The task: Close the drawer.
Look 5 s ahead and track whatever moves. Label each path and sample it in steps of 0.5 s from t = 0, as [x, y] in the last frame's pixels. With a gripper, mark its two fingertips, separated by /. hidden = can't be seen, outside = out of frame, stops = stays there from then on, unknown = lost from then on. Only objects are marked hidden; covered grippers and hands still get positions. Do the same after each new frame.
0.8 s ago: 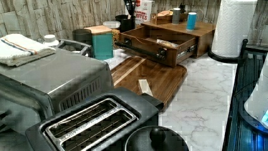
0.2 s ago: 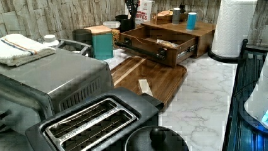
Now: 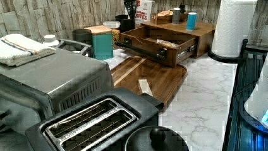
wooden drawer with black handle: [156, 45] [156, 45] [156, 45] [156, 45] [156, 45] [157, 45] [158, 44] [164, 42] [171, 39] [175, 37] [176, 37]
black robot gripper: [131, 19]/[133, 19] [124, 30]/[126, 30] [120, 39]/[123, 39] [122, 46]/[124, 46] [123, 53]/[126, 53] [127, 59]/[129, 58] [138, 60]/[140, 60] [143, 56]/[146, 56] [151, 49]/[154, 49] [156, 46]/[159, 46] [157, 45]/[160, 45]

